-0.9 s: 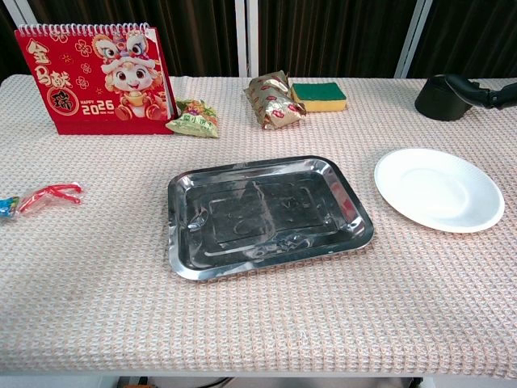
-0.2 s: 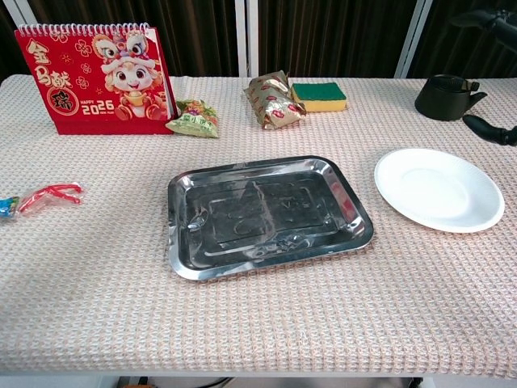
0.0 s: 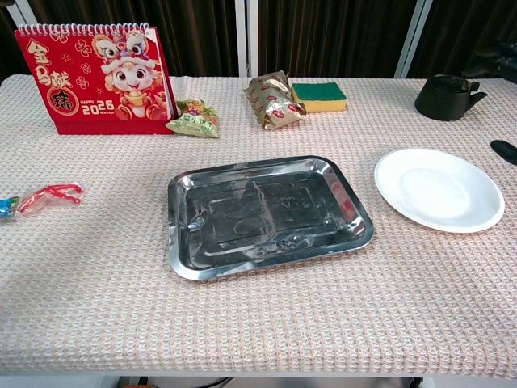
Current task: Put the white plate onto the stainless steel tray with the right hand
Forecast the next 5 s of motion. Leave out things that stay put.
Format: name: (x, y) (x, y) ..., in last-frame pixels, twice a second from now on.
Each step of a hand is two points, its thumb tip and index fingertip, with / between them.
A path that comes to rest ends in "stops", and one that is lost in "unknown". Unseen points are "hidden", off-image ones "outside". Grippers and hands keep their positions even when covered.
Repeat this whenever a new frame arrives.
white plate: (439, 190) (439, 190) (439, 190) (439, 190) (439, 188) (437, 181) (437, 169) (439, 150) (385, 129) (269, 144) (240, 184)
right robot hand: (492, 144)/(467, 70) outside (515, 238)/(477, 169) (486, 238)/(451, 178) (468, 229)/(439, 191) (461, 211)/(446, 197) (463, 184)/(456, 179) (473, 145)/(464, 141) (421, 107)/(413, 102) (298, 118)/(290, 112) (273, 164)/(265, 162)

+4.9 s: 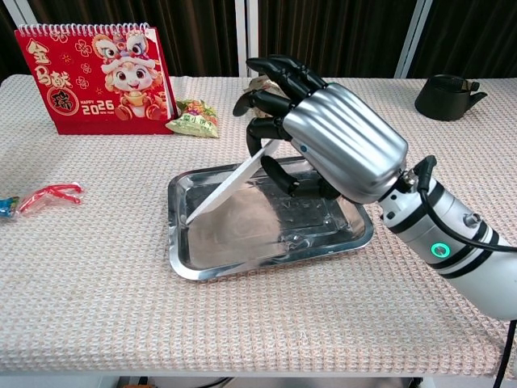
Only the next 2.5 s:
white plate: (233, 182) (266, 194) (276, 204) (280, 210) (275, 211) (274, 210)
right robot hand: (264, 158)/(256, 156) (305, 186)/(296, 184) (317, 217)/(307, 209) (322, 237)/(295, 201) (326, 250)/(273, 164) (339, 264)/(279, 162)

